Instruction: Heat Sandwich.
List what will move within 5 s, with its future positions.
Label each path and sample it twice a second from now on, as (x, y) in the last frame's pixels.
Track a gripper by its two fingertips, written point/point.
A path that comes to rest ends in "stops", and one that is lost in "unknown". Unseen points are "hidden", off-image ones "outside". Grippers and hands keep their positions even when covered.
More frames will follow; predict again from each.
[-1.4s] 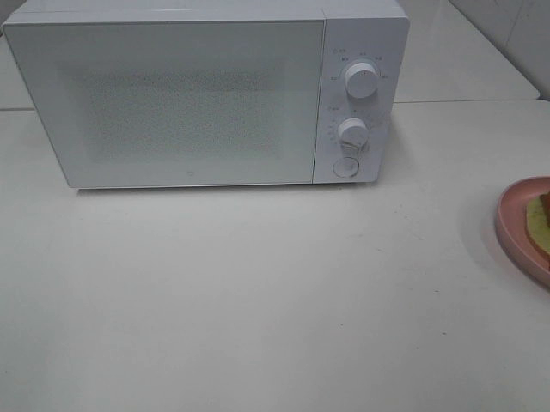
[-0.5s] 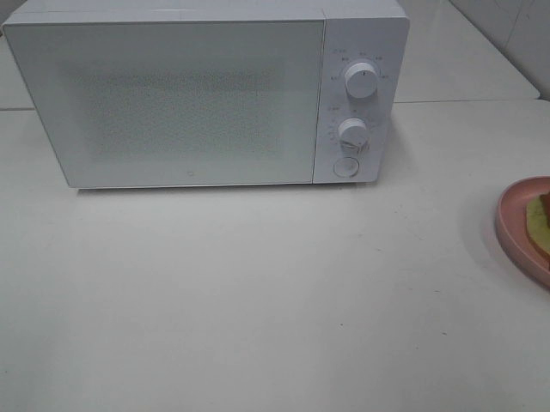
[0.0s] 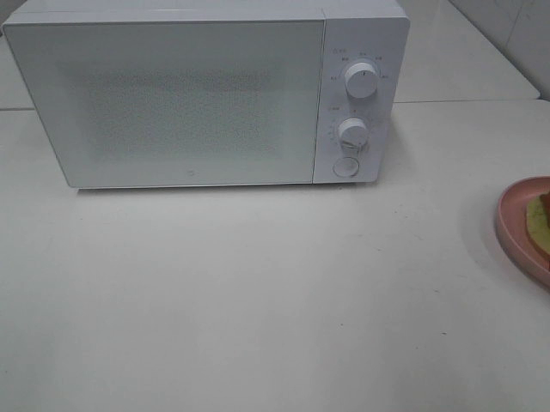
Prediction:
black robot gripper: outside outside (483, 90)/(490, 87) (479, 84)/(487, 82) (467, 92)/(476, 89) (421, 121)/(429, 119) (381, 176)/(389, 175) (372, 196)/(379, 195) (377, 186)/(383, 187) (393, 187)/(396, 184) (401, 194)/(402, 187)

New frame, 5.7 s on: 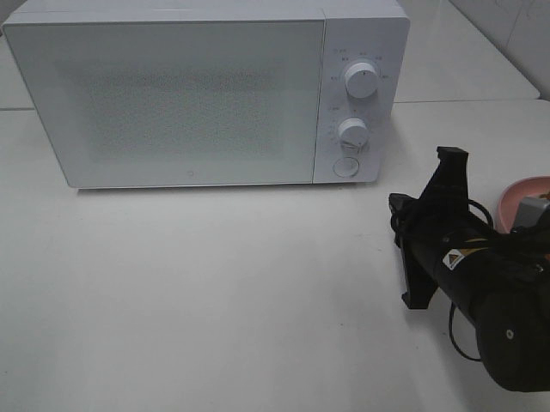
white microwave door: (174, 105) (174, 105) (174, 105) (174, 105) (174, 105) (162, 121) (141, 149) (120, 176) (106, 185) (99, 190) (98, 191)
black robot gripper: (391, 202)/(392, 195) (357, 198)/(358, 191) (350, 183)/(351, 177) (348, 172)/(348, 167) (344, 170)/(345, 164) (343, 170)/(344, 164) (342, 169)/(343, 164) (342, 168)/(343, 163) (342, 168)/(343, 163) (342, 168)/(343, 163) (343, 177)/(344, 172)

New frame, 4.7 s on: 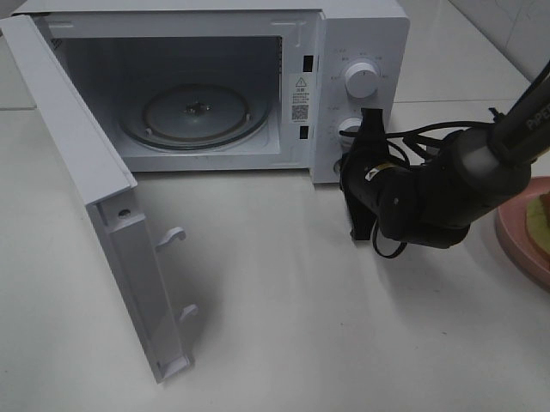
black robot gripper: (343, 167)/(344, 162) (342, 183)/(344, 178) (354, 200)/(355, 196) (406, 220)/(405, 215) (436, 210)/(439, 207) (466, 201)/(473, 198) (452, 216)/(528, 189) (476, 233)/(545, 216) (472, 242)/(539, 231) (467, 251)/(531, 242) (472, 255)/(525, 247)

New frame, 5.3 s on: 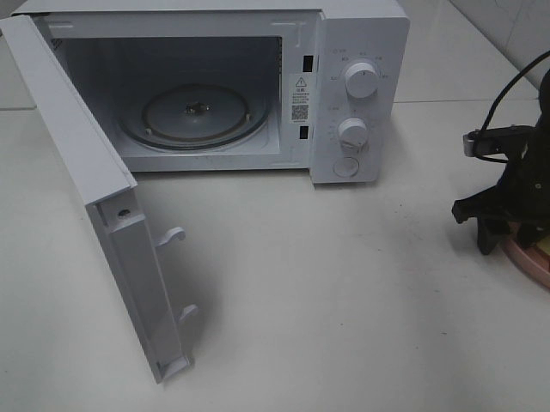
pink plate with sandwich: (540, 230) (542, 227) (545, 225) (547, 223) hidden hidden (541, 240) (510, 238) (466, 227) (410, 214) (357, 204)
black robot gripper: (486, 253)/(524, 247) (498, 248)/(525, 242) (510, 243)/(526, 237) (524, 245)/(532, 238) (542, 256)/(546, 249) (540, 273)/(547, 265) (520, 285)/(525, 273) (483, 291)/(486, 278) (452, 290)/(455, 277) (421, 282)/(423, 268) (394, 271)/(395, 257)

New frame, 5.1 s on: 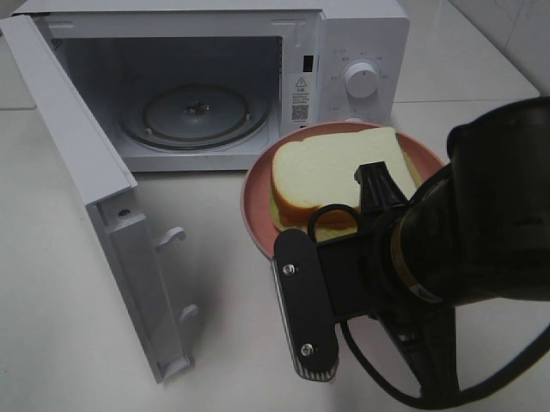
pink plate with sandwich: (346, 203) (304, 203) (299, 206) (294, 209) (290, 203) (282, 184) (272, 170) (246, 163) (216, 158) (194, 150) (184, 137)
black robot gripper: (388, 269)/(389, 255) (365, 259)/(365, 245) (366, 254)/(365, 241) (367, 250)/(365, 237) (364, 242)/(362, 229) (354, 222)/(353, 210) (343, 204)/(341, 191) (311, 194)/(309, 181) (274, 186)/(273, 174) (245, 175)/(243, 163) (231, 162)/(229, 151)

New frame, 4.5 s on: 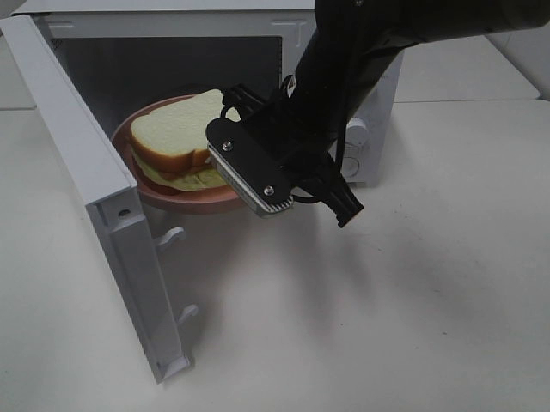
pink plate with sandwich: (194, 151) (185, 138) (175, 125) (169, 119) (163, 114) (170, 100) (174, 99) (176, 102) (178, 100) (179, 105) (179, 105)
black robot gripper: (246, 176)/(244, 164) (232, 163)/(230, 151) (217, 150)/(216, 139) (207, 143)/(205, 132) (197, 137)/(195, 126) (199, 124)/(198, 113) (198, 124)/(197, 113) (196, 128)/(195, 117) (198, 127)/(194, 111) (203, 133)/(193, 104) (215, 138)/(202, 96)

